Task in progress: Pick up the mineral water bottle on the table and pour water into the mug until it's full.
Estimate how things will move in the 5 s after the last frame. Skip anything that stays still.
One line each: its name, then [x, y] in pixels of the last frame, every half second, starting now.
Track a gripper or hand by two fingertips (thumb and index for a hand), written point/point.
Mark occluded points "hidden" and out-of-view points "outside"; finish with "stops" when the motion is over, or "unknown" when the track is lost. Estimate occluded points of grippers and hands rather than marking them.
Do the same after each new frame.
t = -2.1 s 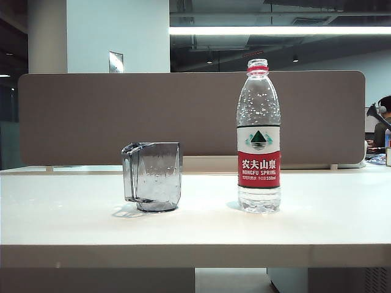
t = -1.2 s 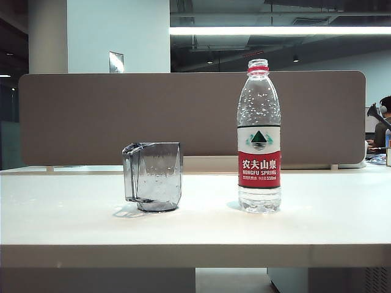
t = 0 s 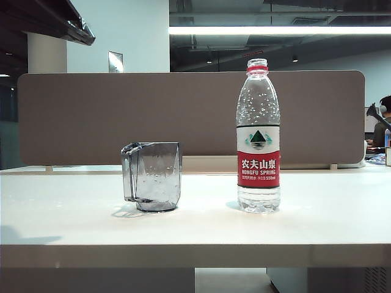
robot's right gripper: outside outside outside outside outside outside [362, 8]/[364, 8] [374, 127]/[376, 127] [346, 135]/[348, 135] [369, 162]/[372, 163] [325, 160]/[327, 160]

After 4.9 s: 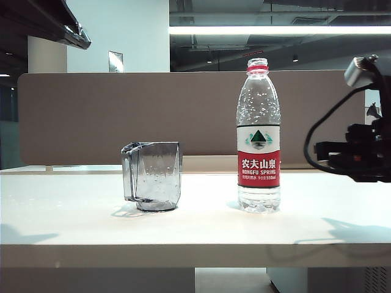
clear water bottle with red label: [259, 138] [259, 138] [257, 138] [244, 138] [244, 138] [241, 138] [240, 133] [245, 124] [243, 120] [242, 113] [240, 104]
robot's right gripper: [331, 162]/[333, 162] [302, 157]/[334, 159] [249, 162]/[284, 164] [225, 158]/[264, 161] [215, 153]/[252, 156] [222, 157]/[241, 157] [226, 160]/[242, 153] [243, 147]/[252, 130] [247, 144]/[250, 125] [247, 127]/[247, 107] [246, 118]/[244, 98]

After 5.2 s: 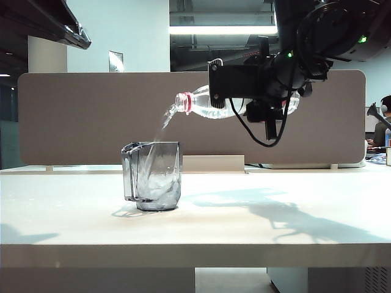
clear water bottle with red label: [239, 101] [241, 96] [243, 95] [243, 95] [243, 96] [233, 101] [233, 131] [222, 137] stops
robot's right gripper: [245, 115]/[243, 95] [248, 109]/[246, 89] [250, 106]/[247, 86] [250, 106]/[247, 86] [249, 110]/[248, 90] [223, 122]/[239, 115] [216, 153]/[234, 155] [197, 159]/[232, 164] [210, 154]/[250, 160] [275, 117]/[276, 117] [303, 95]/[305, 95]

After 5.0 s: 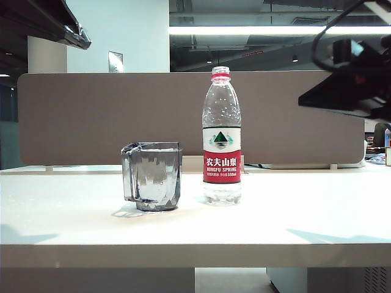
robot's left gripper: [89, 45]/[89, 45] [89, 45]/[89, 45] [89, 45]/[89, 45] [89, 45]/[89, 45] [88, 44]/[88, 44] outside outside outside stops
robot's right gripper: [302, 96]/[303, 97] [355, 93]/[356, 93] outside outside stops

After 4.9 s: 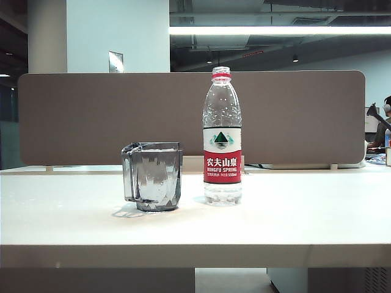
clear water bottle with red label: [222, 138] [222, 138] [224, 138] [160, 98] hidden hidden hidden hidden hidden hidden hidden
gray faceted glass mug: [153, 176] [153, 176] [153, 176] [101, 116] [11, 9] hidden hidden hidden hidden hidden hidden
hand on the left: outside outside [132, 145]/[140, 159] [121, 129]/[129, 142] outside outside outside outside outside outside outside
hand on the right: outside [55, 79]/[48, 87] [216, 109]/[241, 111] [160, 73]/[173, 74] outside outside outside outside outside outside outside

